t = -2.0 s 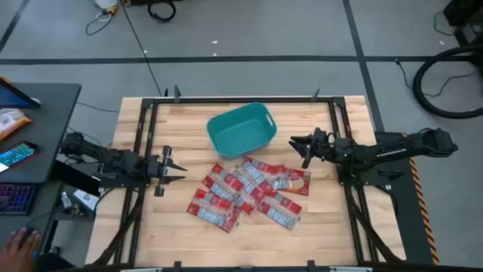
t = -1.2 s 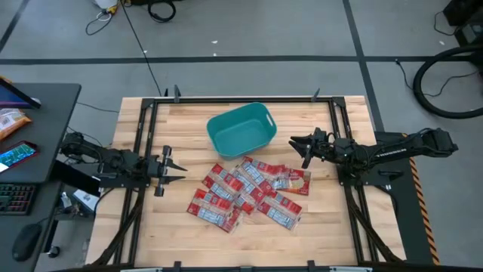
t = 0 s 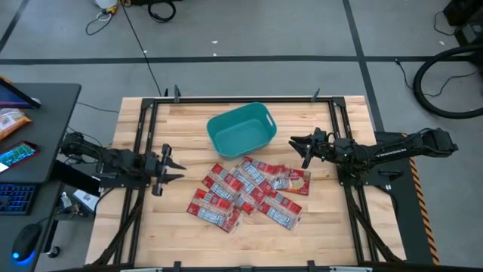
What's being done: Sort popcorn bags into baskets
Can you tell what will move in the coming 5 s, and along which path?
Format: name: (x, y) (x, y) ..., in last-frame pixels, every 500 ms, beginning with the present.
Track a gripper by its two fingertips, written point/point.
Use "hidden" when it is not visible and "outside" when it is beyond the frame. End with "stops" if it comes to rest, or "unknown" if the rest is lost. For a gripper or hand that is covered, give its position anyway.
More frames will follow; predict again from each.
red popcorn bag with blue label: (211, 208) (211, 208) (211, 208) (211, 208) (211, 208) (211, 208) (211, 207) (211, 206) (207, 207) (206, 199) (219, 178)
robot's left gripper: (187, 169)/(185, 175) (185, 167)/(183, 173) (195, 181)/(193, 188) (197, 191)/(196, 200) (209, 187)/(208, 196) (209, 206)/(206, 216) (208, 208)/(206, 222) (208, 208)/(207, 218) (203, 215)/(203, 216) (204, 203)/(204, 203) (220, 184)/(220, 184)

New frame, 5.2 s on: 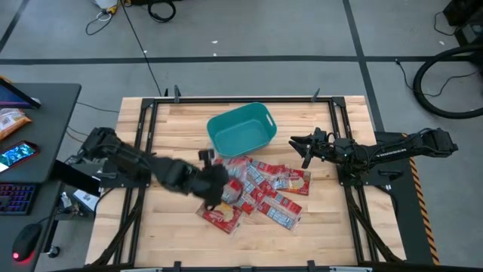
teal plastic basket: (241, 130) (249, 122) (251, 120) (247, 121) (238, 123) stops
red popcorn bag with blue label: (225, 169) (243, 147) (252, 131) (245, 125) (237, 133) stops
robot's left gripper: (225, 172)/(225, 172) (240, 150)/(240, 151) (251, 135)/(251, 135) (239, 125)/(239, 126) (226, 126)/(228, 133) (240, 164)/(238, 173) (232, 186)/(229, 195) (236, 178)/(233, 186) (232, 178)/(229, 186) (230, 180)/(227, 187) (226, 184)/(226, 184)

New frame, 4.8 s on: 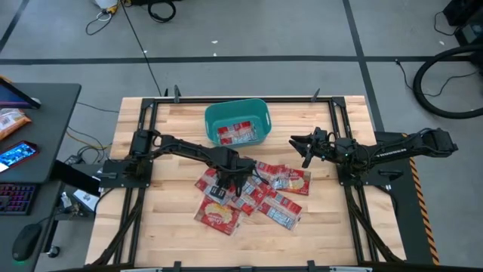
red popcorn bag with blue label: (217, 186) (216, 184) (230, 165) (237, 134) (237, 121) (233, 125) stops
robot's left gripper: (228, 182)/(227, 186) (224, 180)/(224, 181) (233, 164)/(233, 164) (241, 130)/(241, 130) (237, 108)/(237, 108) (234, 111)/(235, 116) (240, 159)/(238, 165) (238, 178)/(236, 186) (245, 190)/(242, 199) (244, 191)/(241, 198) (241, 193)/(240, 196)

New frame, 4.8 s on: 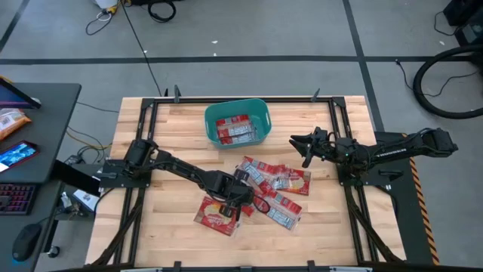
red popcorn bag with blue label: (241, 196) (238, 197) (238, 197) (238, 197) (238, 197) (238, 197) (238, 197) (238, 198) (237, 201) (240, 182) (243, 158)
robot's left gripper: (243, 192)/(241, 198) (240, 194)/(239, 195) (239, 187)/(239, 187) (233, 189)/(233, 191) (223, 178)/(222, 186) (222, 179)/(223, 186) (222, 175)/(226, 183) (225, 179)/(229, 187) (227, 184)/(227, 185) (229, 181)/(229, 181) (237, 163)/(237, 163)

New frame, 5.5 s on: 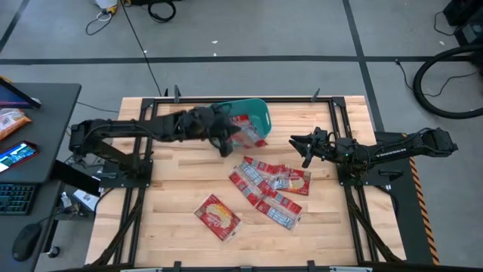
red popcorn bag with blue label: (246, 134) (246, 116) (244, 129) stops
robot's left gripper: (242, 128)/(242, 128) (245, 110)/(245, 110) (238, 127)/(238, 127) (230, 130)/(233, 136) (242, 156)/(241, 165) (250, 172)/(249, 181) (253, 173)/(252, 181) (256, 170)/(254, 178) (255, 170)/(251, 178) (256, 169)/(252, 176) (253, 172)/(250, 176)

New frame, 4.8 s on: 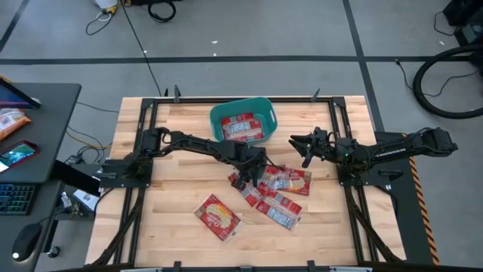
red popcorn bag with blue label: (248, 185) (242, 186) (244, 184) (246, 178) (246, 173) (244, 171) (244, 171) (243, 169) (241, 167) stops
robot's left gripper: (254, 171)/(251, 178) (248, 174)/(248, 174) (246, 170)/(246, 170) (245, 166)/(245, 166) (246, 156)/(246, 156) (244, 166)/(243, 170) (242, 169)/(240, 180) (246, 177)/(243, 188) (247, 175)/(245, 183) (245, 177)/(245, 178) (245, 172)/(245, 172)

